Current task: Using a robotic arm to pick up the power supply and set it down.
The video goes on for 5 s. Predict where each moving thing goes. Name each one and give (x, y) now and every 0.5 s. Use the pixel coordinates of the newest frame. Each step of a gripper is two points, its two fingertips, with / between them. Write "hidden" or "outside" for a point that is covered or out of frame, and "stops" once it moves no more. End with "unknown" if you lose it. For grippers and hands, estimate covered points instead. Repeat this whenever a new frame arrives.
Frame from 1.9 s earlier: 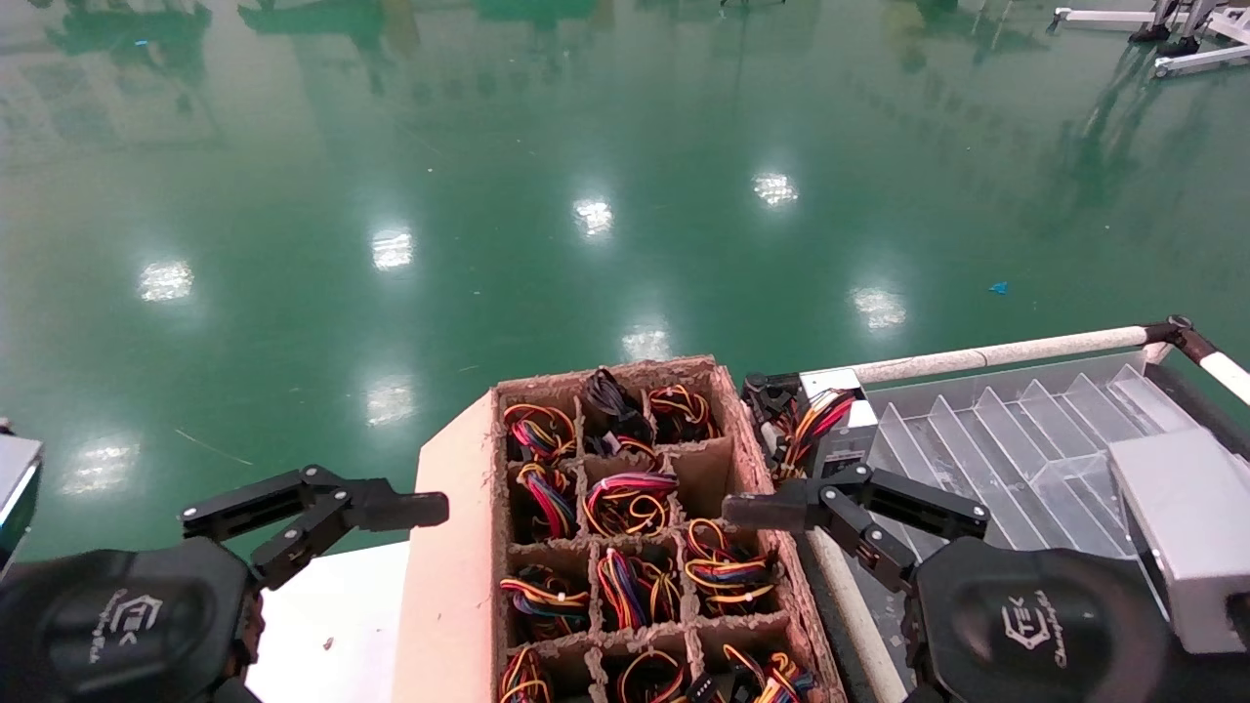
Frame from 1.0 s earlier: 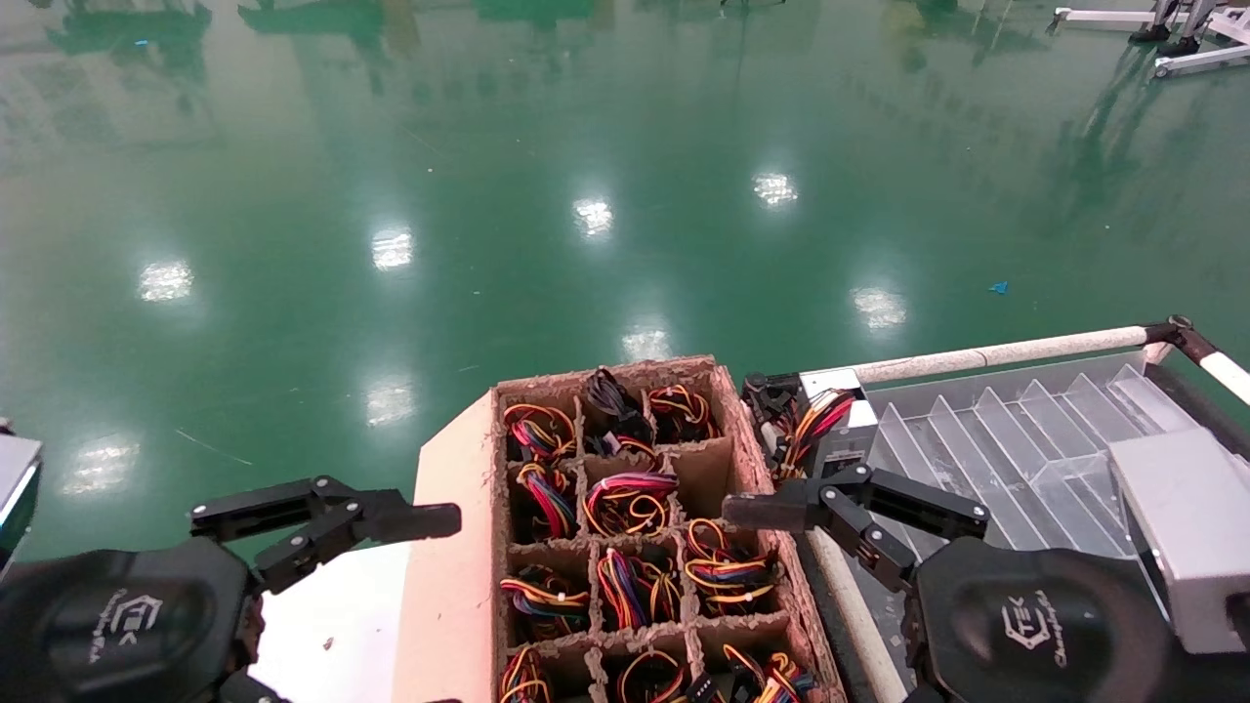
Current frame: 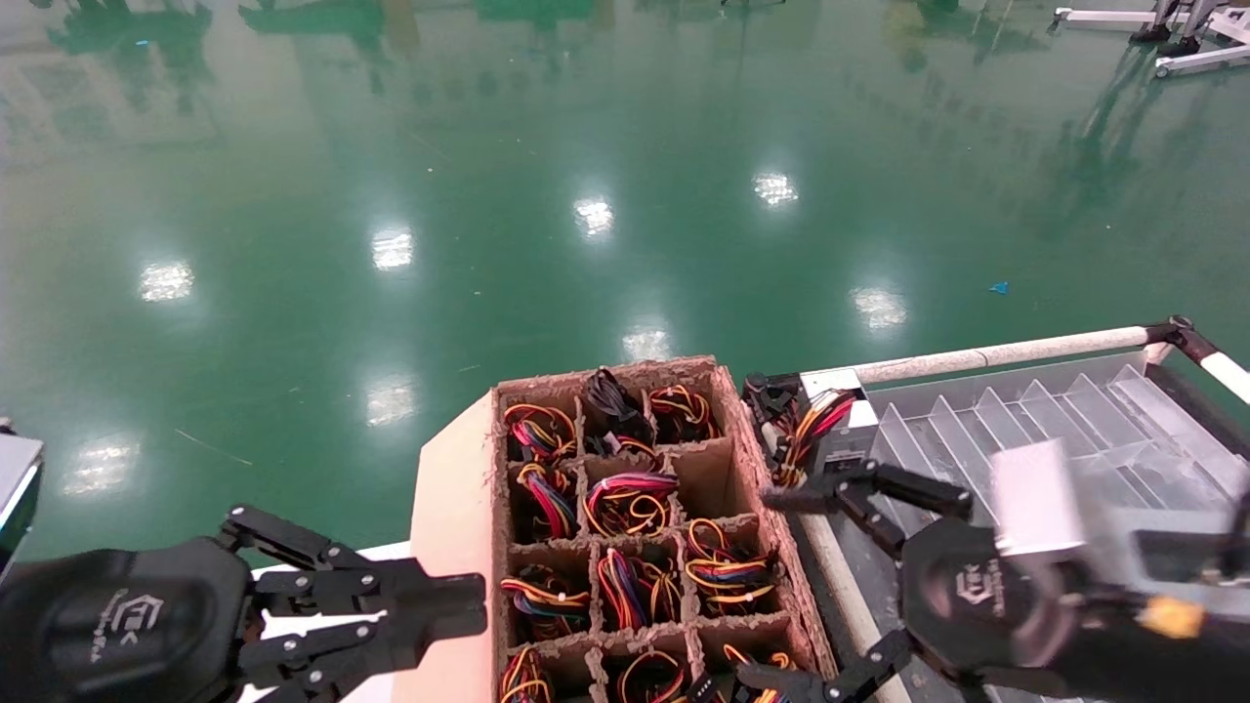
grey power supply with colored cables: (727, 578) (727, 578) (727, 578) (727, 578) (723, 559) (720, 541) (755, 447) (858, 345) (946, 340) (912, 390) (879, 439)
robot's left gripper: (483, 619)/(482, 578) (484, 604)/(484, 593) (484, 604)/(484, 593) (483, 611)/(483, 586) (477, 651)/(476, 553) outside/(458, 519) outside/(447, 507) stops
robot's right gripper: (755, 675)/(763, 540) (751, 637)/(761, 531) (742, 626)/(747, 540) (749, 609)/(752, 561) (747, 596)/(748, 581) (748, 545)/(748, 539) (794, 388)/(796, 382) (933, 232)/(936, 225) (1012, 281)/(1014, 274) (972, 353)/(973, 346) (916, 384)/(916, 378)

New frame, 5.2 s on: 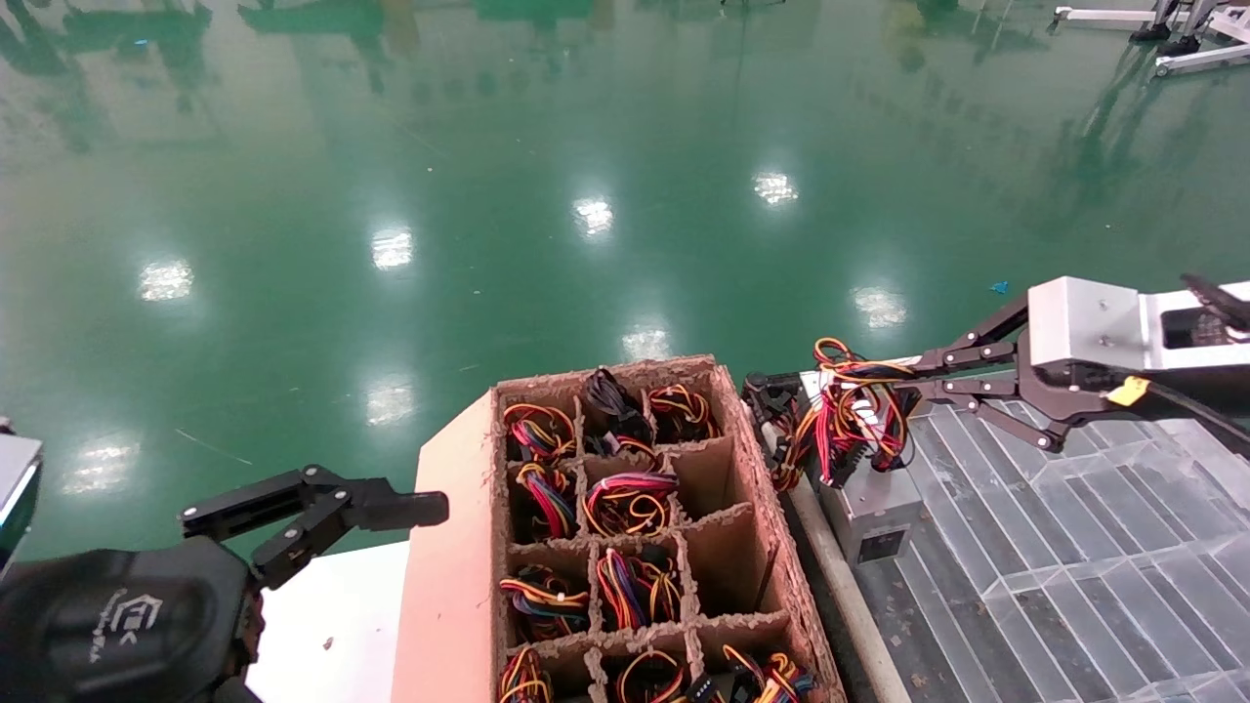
grey power supply with colored cables: (865, 459) (873, 475) (883, 489) (880, 489) (869, 473) (871, 472) (874, 480) (864, 482) stops
robot's right gripper: (904, 388)/(905, 383) (904, 408)/(904, 402) (921, 428)/(921, 423) (918, 426)/(918, 420) (907, 412)/(907, 407) (915, 425)/(916, 420) (925, 433)/(925, 427) (925, 440)/(926, 421) (910, 441)/(916, 388) (884, 432)/(901, 350) (849, 441)/(871, 350)

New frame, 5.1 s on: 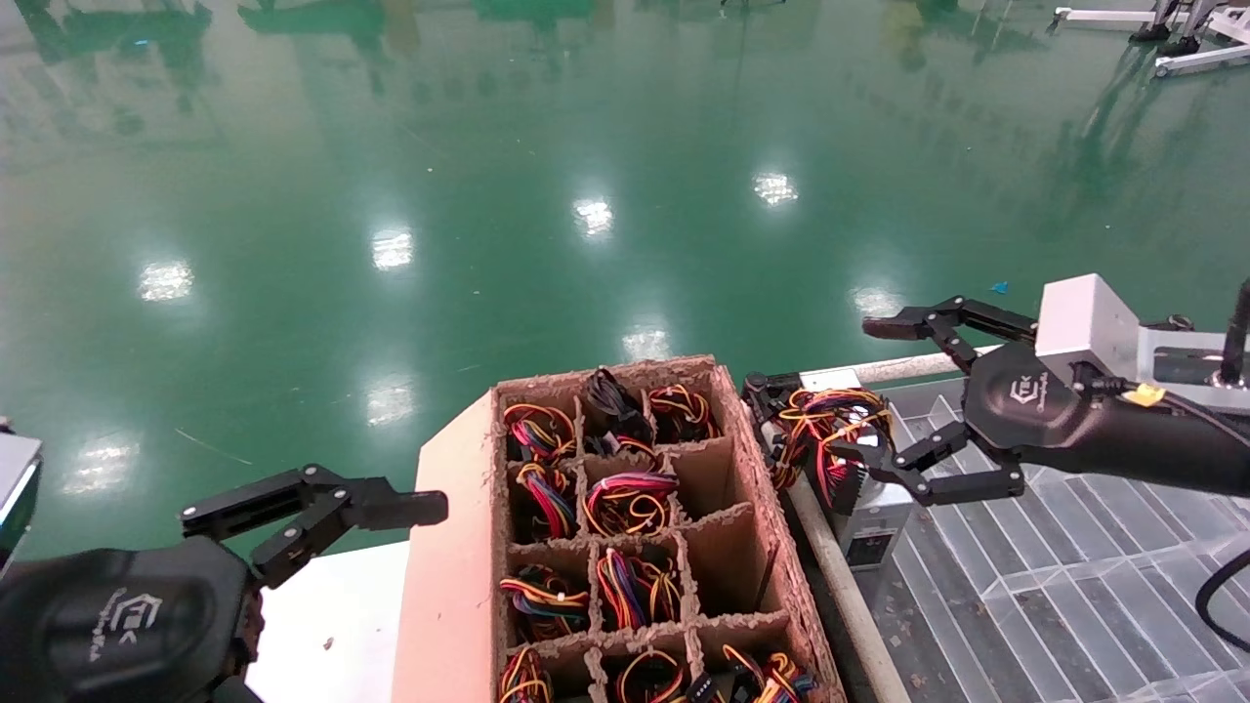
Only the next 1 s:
robot's right gripper: (841, 447)/(863, 354) (797, 504)/(816, 397) (754, 646)/(761, 494)

